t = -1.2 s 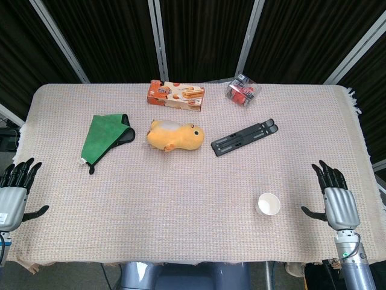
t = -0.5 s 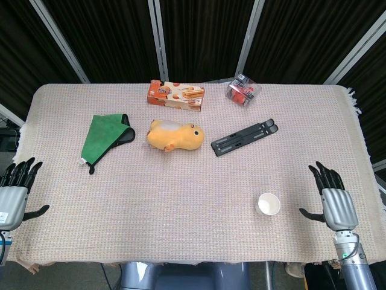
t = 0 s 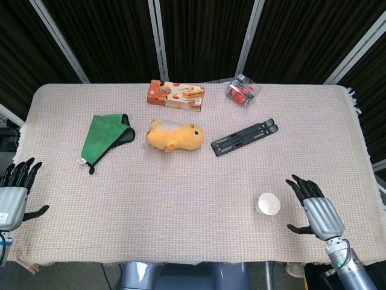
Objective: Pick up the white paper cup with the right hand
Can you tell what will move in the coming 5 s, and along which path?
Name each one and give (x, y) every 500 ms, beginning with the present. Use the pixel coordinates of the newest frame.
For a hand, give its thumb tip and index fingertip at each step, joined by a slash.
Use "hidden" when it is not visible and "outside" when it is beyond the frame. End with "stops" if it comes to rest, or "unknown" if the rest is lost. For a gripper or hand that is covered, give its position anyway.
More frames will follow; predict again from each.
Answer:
white paper cup: (268, 204) (268, 204) (268, 204) (268, 208) (262, 197) (257, 188) (266, 188) (274, 185) (274, 185) (272, 184) (266, 184)
right robot hand: (287, 225)/(286, 180) (275, 228)/(269, 187) (271, 222)/(265, 191) (267, 218)/(265, 198) (260, 207)/(260, 188) (255, 198)/(256, 179) (266, 197)/(267, 176) (270, 195)/(269, 161) (264, 196)/(263, 171) (260, 194)/(260, 174) (254, 192)/(256, 174)

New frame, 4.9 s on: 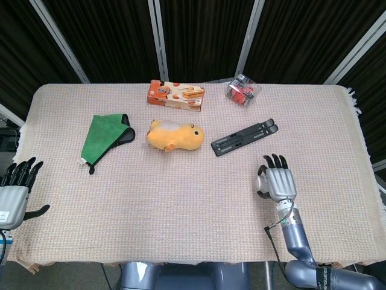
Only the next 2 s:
white paper cup: (270, 184) (252, 183) (247, 178) (249, 181) (256, 182)
right robot hand: (258, 192)/(259, 175) (242, 188)/(247, 172) (237, 181)/(244, 165) (240, 182)/(247, 168) (252, 185)/(259, 167)

